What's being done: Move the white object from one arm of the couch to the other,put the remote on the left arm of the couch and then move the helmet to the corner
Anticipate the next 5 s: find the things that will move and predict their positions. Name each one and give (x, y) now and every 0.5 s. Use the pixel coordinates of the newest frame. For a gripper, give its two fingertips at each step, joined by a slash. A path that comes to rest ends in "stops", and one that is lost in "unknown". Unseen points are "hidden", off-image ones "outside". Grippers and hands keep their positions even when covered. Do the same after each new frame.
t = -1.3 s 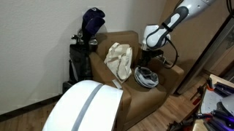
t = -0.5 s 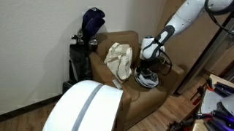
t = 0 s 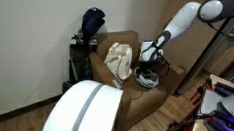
white bicycle helmet: (146, 77) (146, 76) (145, 74) (145, 73) (146, 69) (150, 68) (152, 68) (153, 70) (153, 72) (153, 74) (154, 76)
gripper: (144, 74)/(138, 77) (143, 75)/(139, 77) (141, 76)/(138, 77) (139, 72)/(137, 73) (140, 69)/(137, 70) (144, 67)/(142, 69) (149, 67)/(147, 69) (150, 70)/(149, 72) (150, 69)/(150, 70) (151, 72)/(151, 72) (154, 72)/(155, 71)

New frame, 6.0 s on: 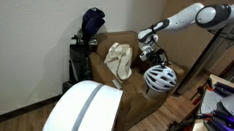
white bicycle helmet: (160, 78) (159, 79) (157, 75) (156, 76) (152, 79) (150, 81) (149, 81) (149, 82) (149, 82) (149, 82) (151, 83)
gripper: (163, 72)/(165, 69) (162, 72)/(164, 69) (160, 67)/(162, 64) (160, 68)/(162, 64) (156, 70)/(159, 67) (152, 73)/(154, 70) (152, 74)/(154, 71) (152, 74)/(155, 71) (152, 74)/(154, 71) stops

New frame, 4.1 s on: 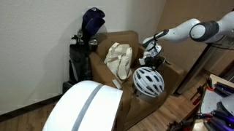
white bicycle helmet: (148, 82) (150, 83) (151, 84) (150, 84) (145, 83) (141, 82) (137, 81) (135, 77) (135, 69) (135, 64) (135, 62)
gripper: (152, 74)/(154, 71) (151, 76)/(154, 73) (152, 76)/(154, 73) (153, 76)/(155, 73) (151, 76)/(153, 73) (145, 77)/(148, 75) (141, 77)/(144, 76) (138, 76)/(140, 75) (137, 67)/(139, 66) (141, 60)/(143, 58) (137, 59)/(139, 57)

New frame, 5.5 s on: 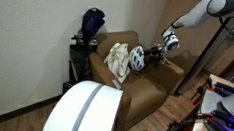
gripper: (139, 55)/(139, 54) (139, 55)/(139, 55) (139, 52)/(138, 52) (138, 55)/(137, 55) (137, 58)/(136, 57) (137, 57)/(136, 56) (138, 57)/(137, 57) (136, 56)/(135, 55) stops

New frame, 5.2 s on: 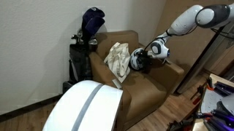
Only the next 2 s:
white bicycle helmet: (139, 59) (138, 62) (137, 64) stops
gripper: (136, 56)/(134, 55) (138, 57)/(134, 55) (137, 56)/(133, 53) (136, 54)/(134, 52) (146, 55)/(148, 53)

